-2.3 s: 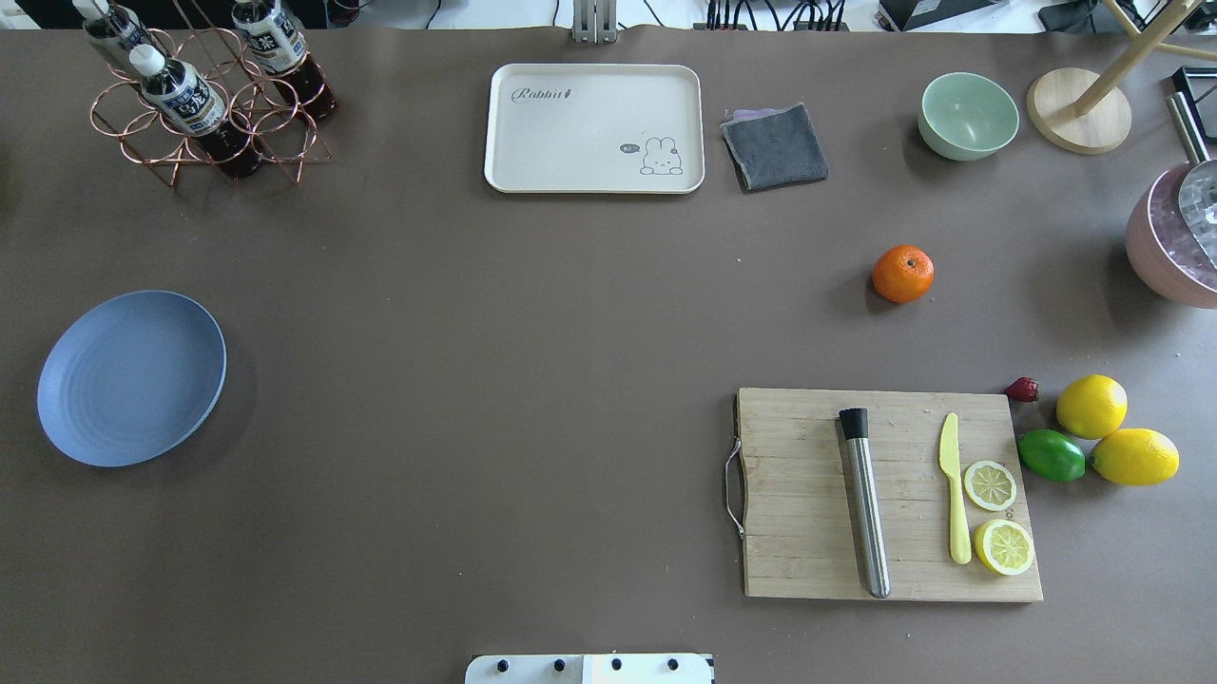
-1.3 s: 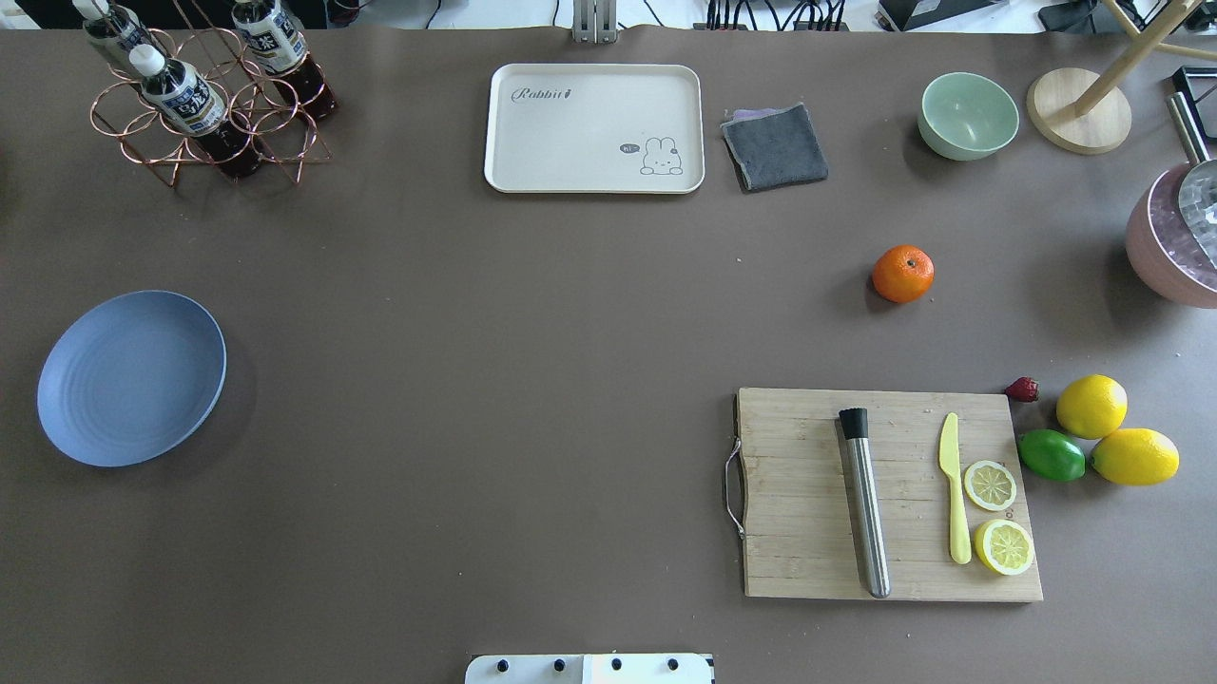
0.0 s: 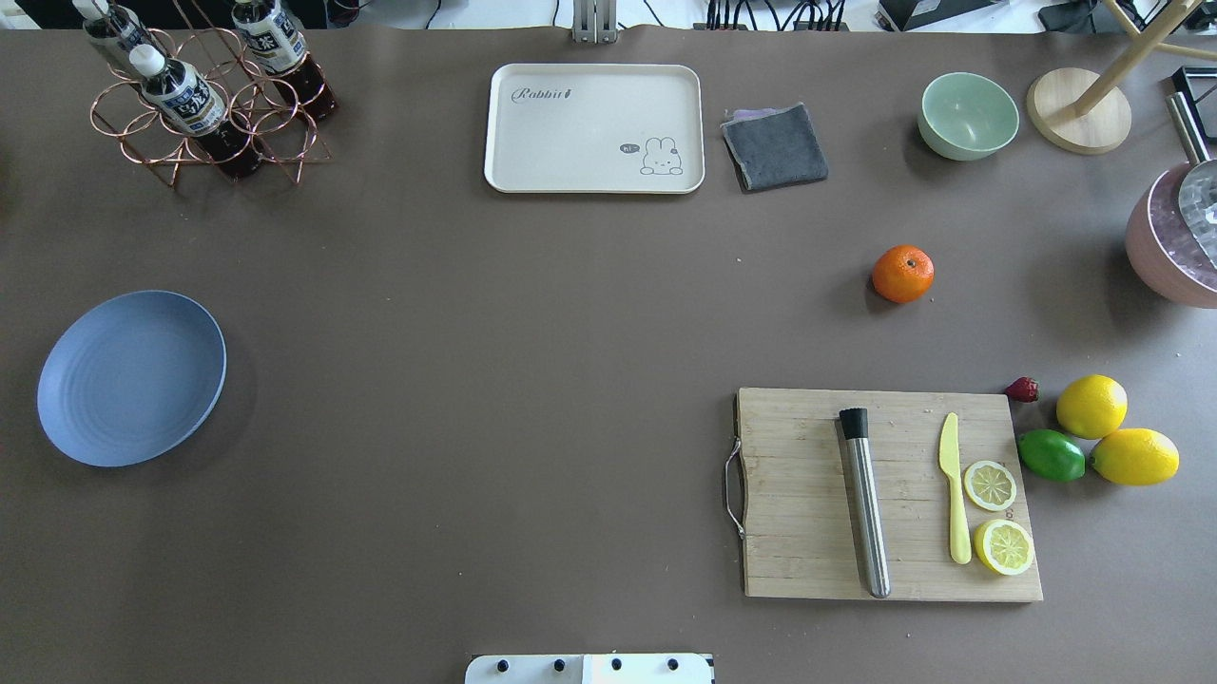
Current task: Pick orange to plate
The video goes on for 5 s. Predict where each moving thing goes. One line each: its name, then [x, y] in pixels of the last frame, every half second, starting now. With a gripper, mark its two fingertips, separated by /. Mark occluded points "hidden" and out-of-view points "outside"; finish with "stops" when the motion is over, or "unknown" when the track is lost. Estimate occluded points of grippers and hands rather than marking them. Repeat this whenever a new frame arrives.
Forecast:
robot's left gripper: outside outside outside outside outside outside outside/[33, 329] [21, 325]/[69, 337] [40, 332]/[67, 338] [44, 336]/[65, 340] [52, 339]/[57, 340]

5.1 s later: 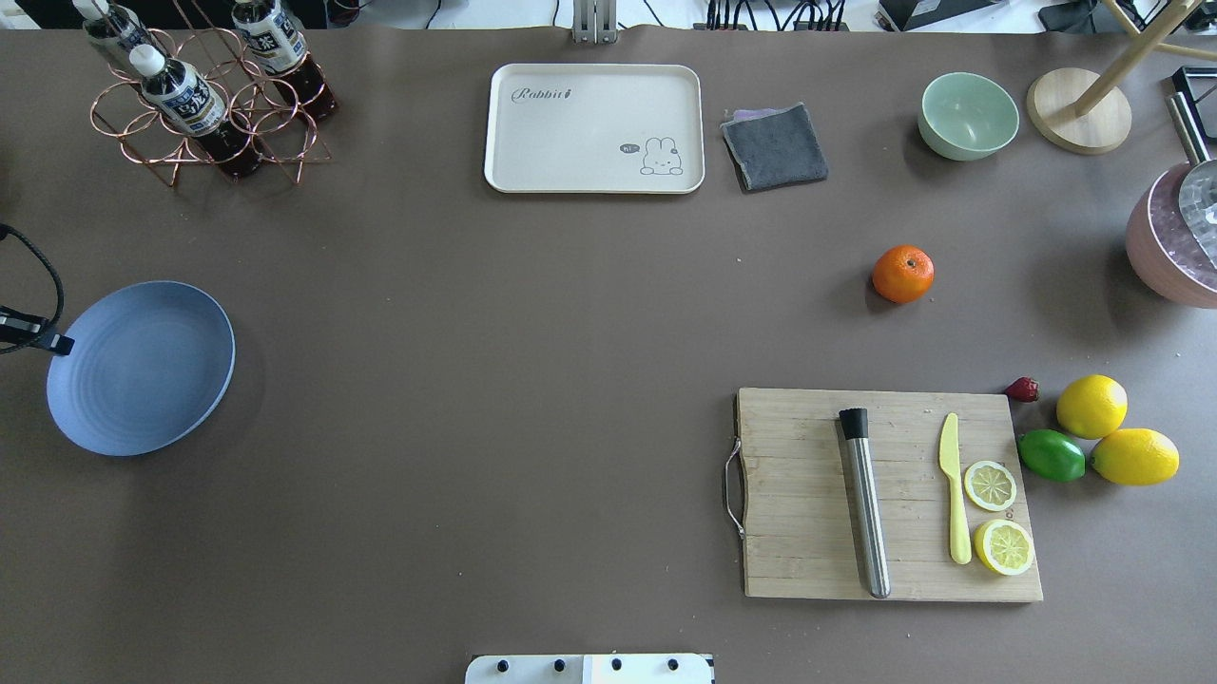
blue plate: [141, 367] [200, 338] [339, 289] [471, 318] [591, 369] [595, 377] stops
orange: [903, 274] [903, 274] [903, 274] [903, 274] [903, 274] [903, 274] [903, 275] [810, 295] [716, 315] [640, 371] [601, 394]
robot's left gripper: [55, 338]/[57, 338] [100, 314]/[102, 314] [250, 292]/[252, 292] [417, 345]/[418, 344] [500, 382]/[502, 381] [503, 390]/[505, 390] [501, 390]/[503, 390] [486, 383]/[509, 378] [384, 340]/[447, 328] [310, 330]/[374, 324] [302, 327]/[366, 321]
robot's right gripper: outside [1126, 215]/[1186, 207] [1016, 215]/[1076, 206] [922, 243]/[984, 230] [889, 274]/[952, 258] [880, 285]/[942, 267] [876, 282]/[927, 267] [856, 265]/[906, 254] [700, 296]/[757, 297] [594, 387]/[652, 388] [573, 398]/[631, 398]

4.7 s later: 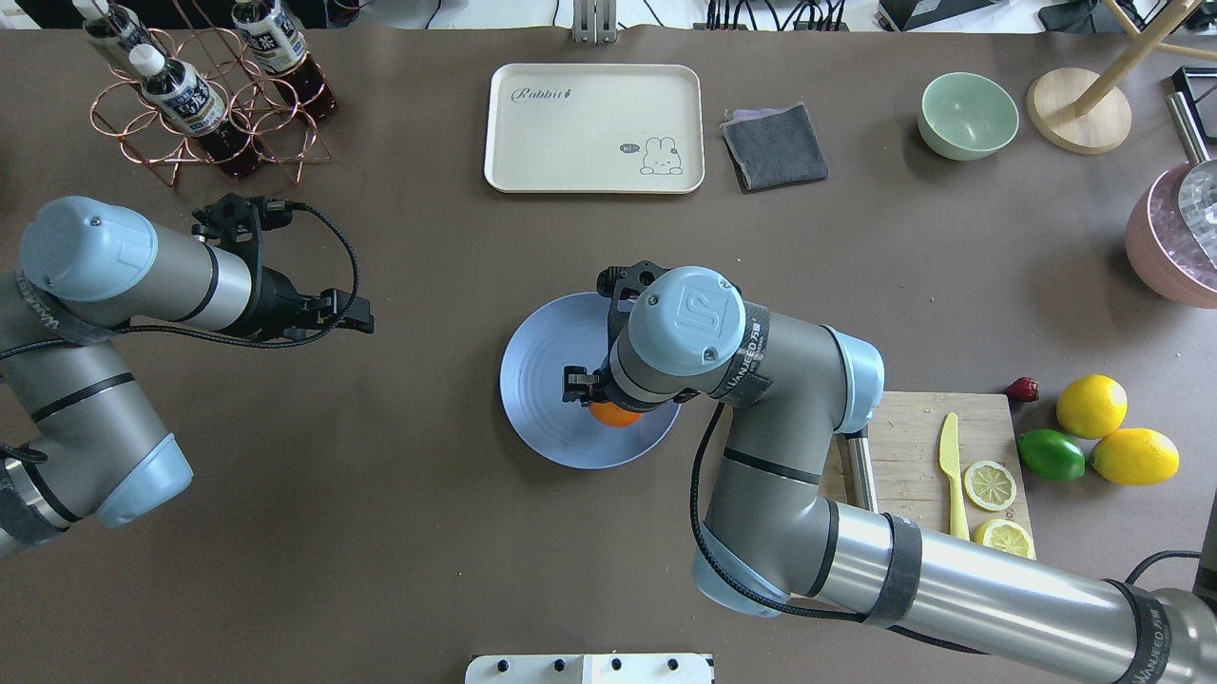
robot's left gripper: [305, 328]/[368, 323] [302, 327]/[365, 321] [305, 325]/[368, 320] [246, 280]/[312, 273] [37, 227]/[110, 222] outside outside outside outside stops
robot's right gripper: [586, 397]/[644, 398] [565, 396]/[622, 396] [561, 389]/[630, 389] [616, 328]/[688, 332] [848, 253]/[919, 246] [1154, 242]/outside outside outside outside outside outside

